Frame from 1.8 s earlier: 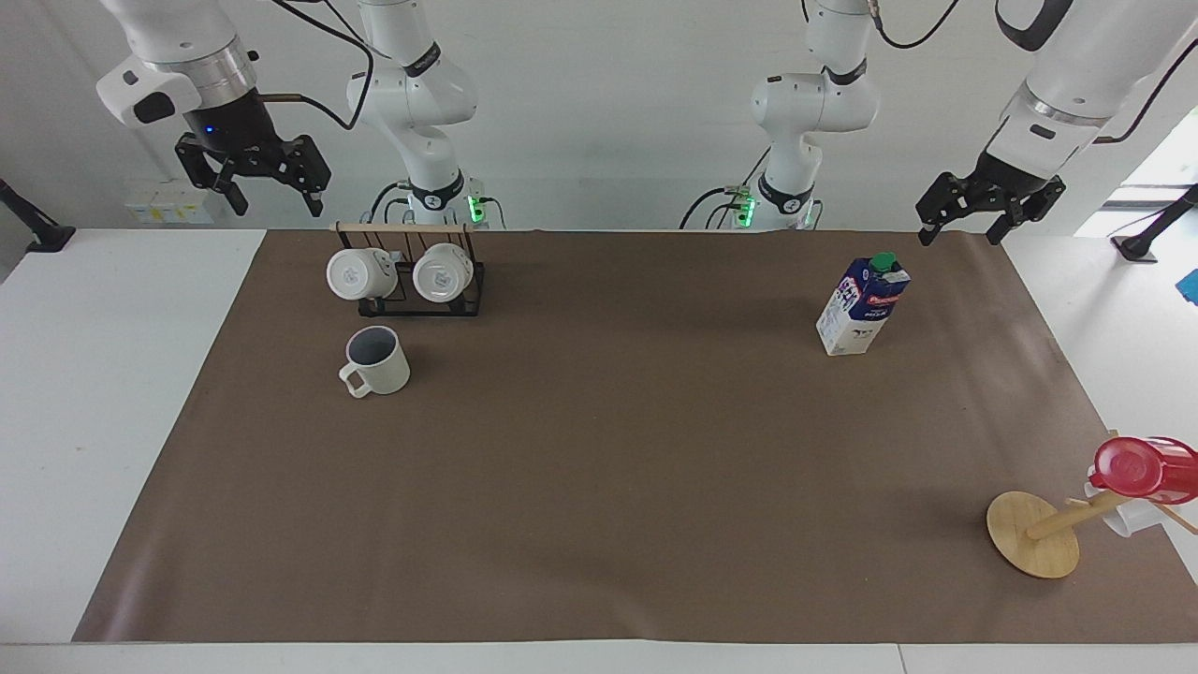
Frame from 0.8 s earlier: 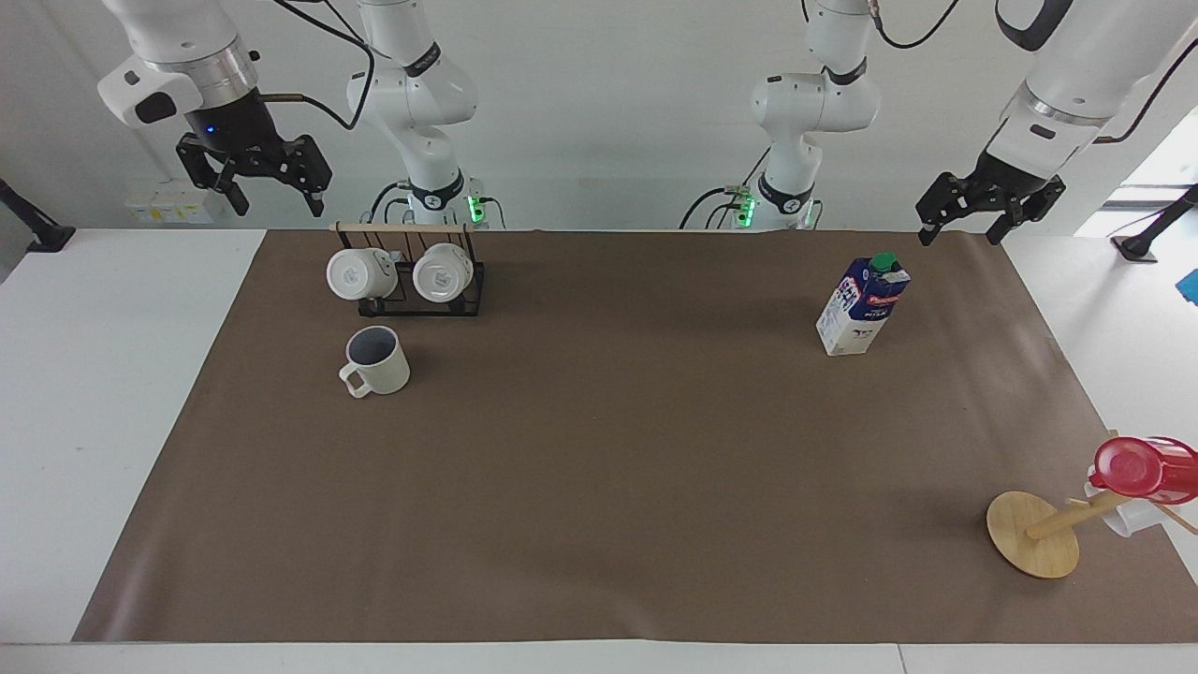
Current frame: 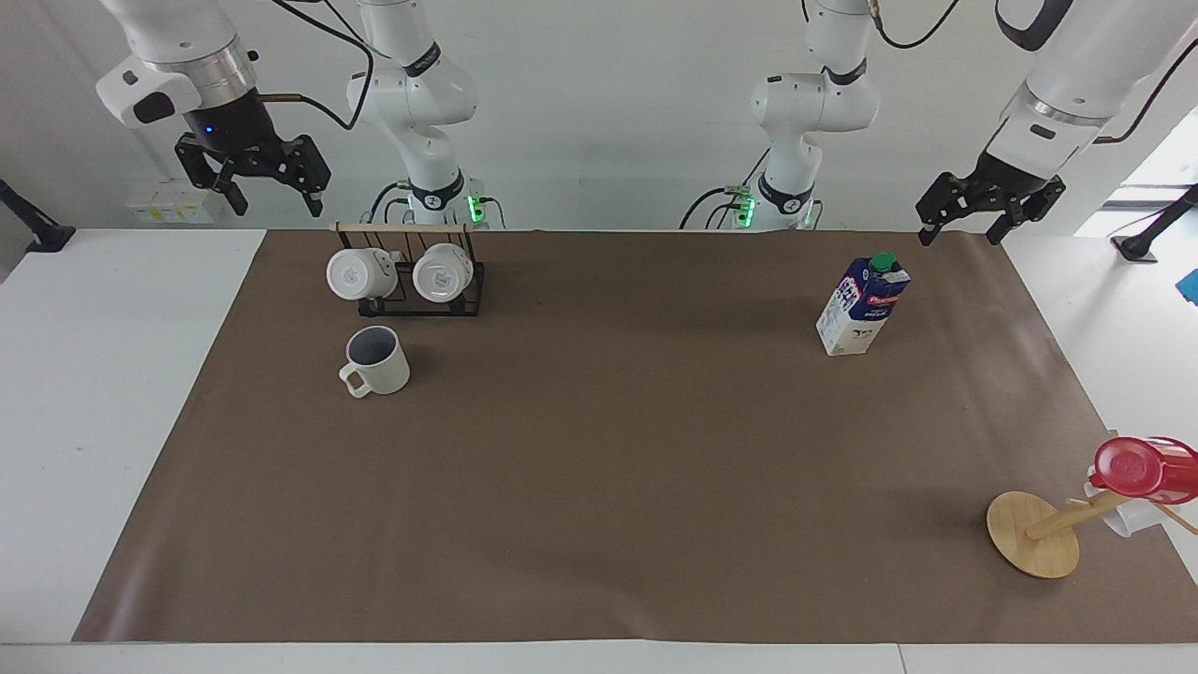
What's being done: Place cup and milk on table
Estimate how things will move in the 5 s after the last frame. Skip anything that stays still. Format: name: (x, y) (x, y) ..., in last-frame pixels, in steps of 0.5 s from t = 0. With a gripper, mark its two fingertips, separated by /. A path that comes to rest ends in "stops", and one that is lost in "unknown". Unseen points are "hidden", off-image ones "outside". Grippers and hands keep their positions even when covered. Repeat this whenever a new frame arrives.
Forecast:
robot's right gripper: (245, 210)/(315, 212) (241, 211)/(311, 213) (238, 210)/(308, 213) (238, 210)/(307, 213) (232, 210)/(302, 213) (247, 243)/(315, 246) (279, 298)/(341, 300) (335, 347)/(393, 345) (360, 353)/(414, 350) (365, 358)/(418, 355) (371, 364)/(417, 363)

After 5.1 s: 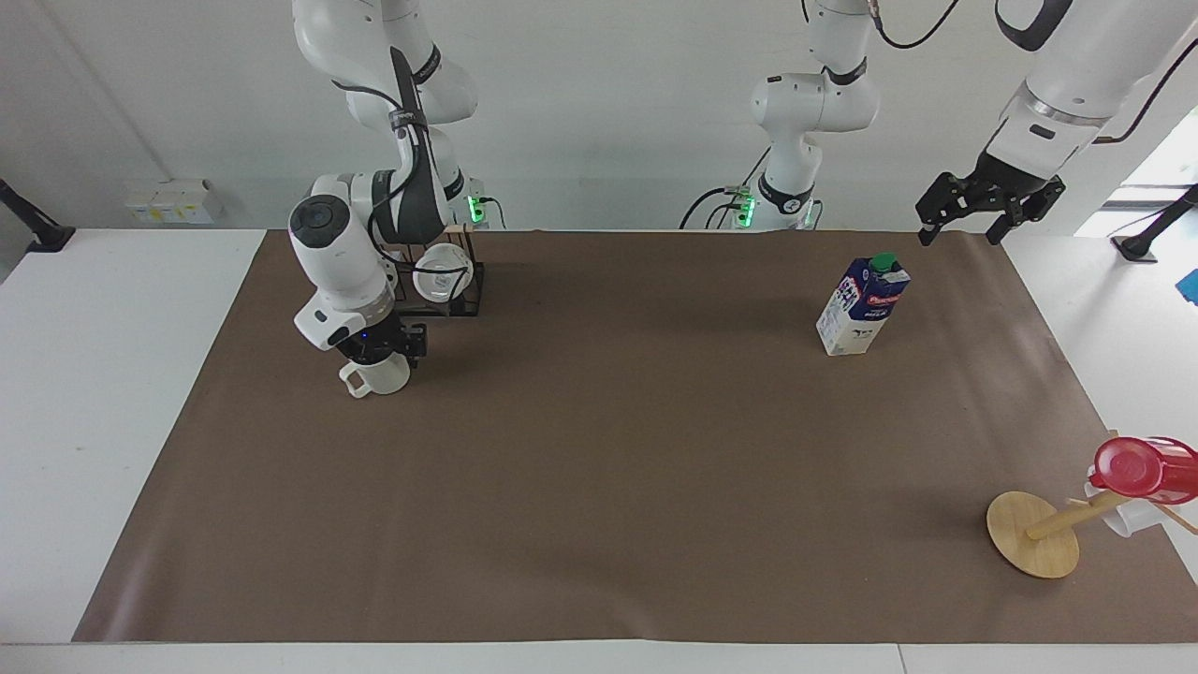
white mug with dark interior: (376, 361) (373, 378) (381, 385) (439, 380) (514, 371) (563, 366) (587, 364) stops
robot's left gripper: (929, 241)/(992, 239) (927, 241)/(990, 239) (928, 241)/(991, 239) (923, 238)/(985, 237) (904, 228)/(963, 227) (886, 234)/(941, 234) (874, 252)/(929, 252) (860, 264)/(913, 265) (855, 277)/(908, 277) (857, 284)/(897, 285) (866, 286)/(888, 287)
robot's right gripper: (376, 366)/(414, 365) (395, 373)/(398, 373) (393, 382)/(396, 382) (458, 379)/(460, 380) (538, 371)/(540, 372) (593, 363)/(595, 364) (608, 369)/(610, 370) (598, 367)/(619, 375) (572, 347)/(622, 362) (511, 313)/(567, 324) (395, 295)/(455, 302)

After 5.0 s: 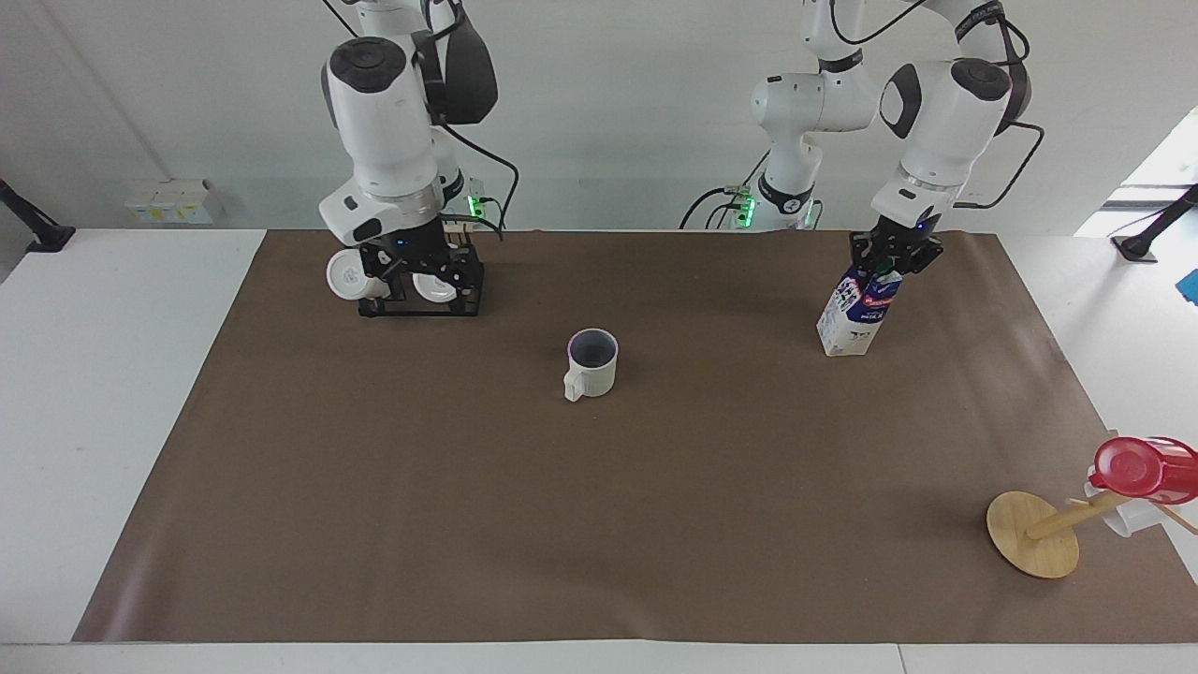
blue and white milk carton: (861, 305) (862, 307) (804, 317) (748, 327) (705, 337) (686, 347) stops
robot's left gripper: (866, 286)/(888, 287) (868, 282)/(891, 282) (804, 285)/(827, 284) (737, 300)/(760, 299) (701, 316)/(724, 315) (685, 328)/(708, 327) (678, 327)/(715, 326) (660, 317)/(713, 315) (690, 273)/(748, 270) (809, 246)/(872, 245) (870, 236)/(935, 235)
robot's right gripper: (402, 296)/(463, 304) (299, 285)/(361, 292) (258, 275)/(321, 283) (231, 218)/(297, 224) (232, 193)/(300, 199) (233, 192)/(301, 198) (242, 203)/(309, 208) stops

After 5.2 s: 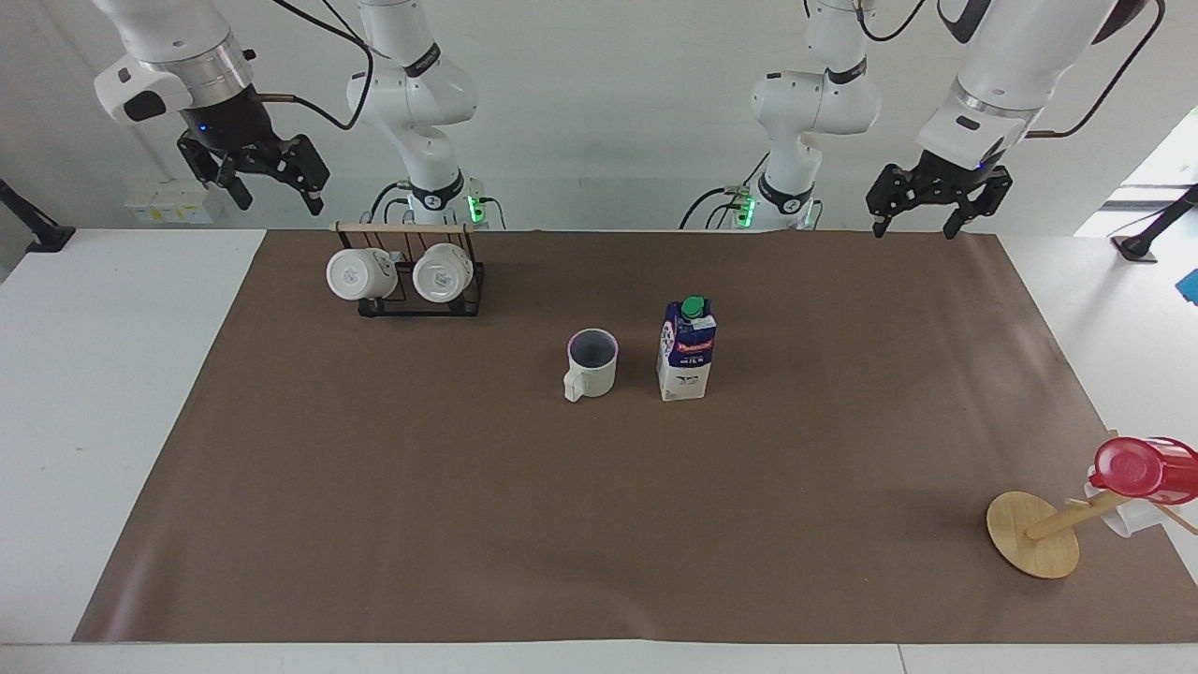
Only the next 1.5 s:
robot's left gripper: (883, 233)/(948, 234) (907, 229)/(973, 231) (901, 226)/(965, 229) (895, 220)/(959, 225)

